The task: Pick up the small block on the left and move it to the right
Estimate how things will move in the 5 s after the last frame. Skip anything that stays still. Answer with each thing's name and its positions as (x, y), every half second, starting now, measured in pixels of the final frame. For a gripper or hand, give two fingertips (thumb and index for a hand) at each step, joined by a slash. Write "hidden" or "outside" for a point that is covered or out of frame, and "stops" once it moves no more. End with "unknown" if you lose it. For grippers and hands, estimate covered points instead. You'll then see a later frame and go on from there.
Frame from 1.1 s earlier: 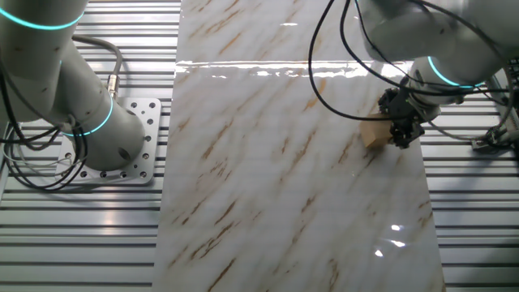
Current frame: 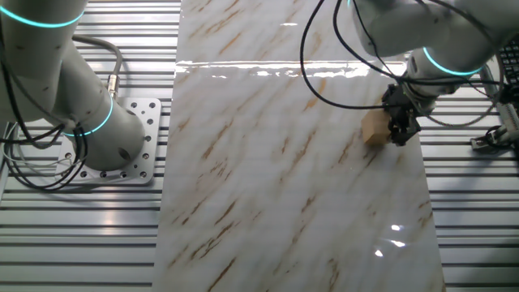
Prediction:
small wooden block: (378, 128) (378, 131) (378, 122) (374, 111) (373, 105) stops
black robot hand: (386, 109)/(392, 140) (387, 112)/(395, 143) (386, 104)/(393, 135) (384, 94)/(388, 123) (382, 89)/(385, 119) stops
gripper: (384, 117)/(390, 139) (386, 123)/(393, 146) (383, 110)/(390, 133) (382, 100)/(384, 121) (380, 96)/(382, 118) (380, 97)/(382, 118) (380, 97)/(382, 118) (379, 99)/(381, 120) (378, 100)/(379, 121) (379, 99)/(380, 120) (381, 89)/(383, 124)

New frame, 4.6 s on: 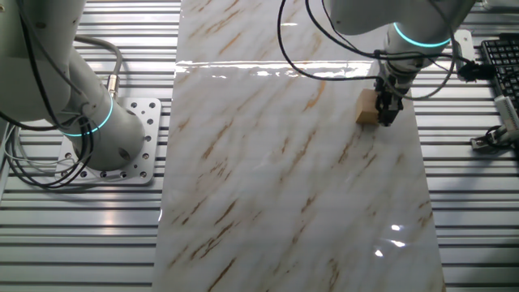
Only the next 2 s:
black robot hand: (378, 92)/(383, 123) (380, 88)/(385, 120) (381, 86)/(388, 118) (381, 92)/(391, 112) (380, 99)/(392, 107)
gripper: (379, 98)/(380, 121) (382, 88)/(384, 124) (382, 89)/(386, 118) (380, 94)/(384, 112) (381, 101)/(381, 104)

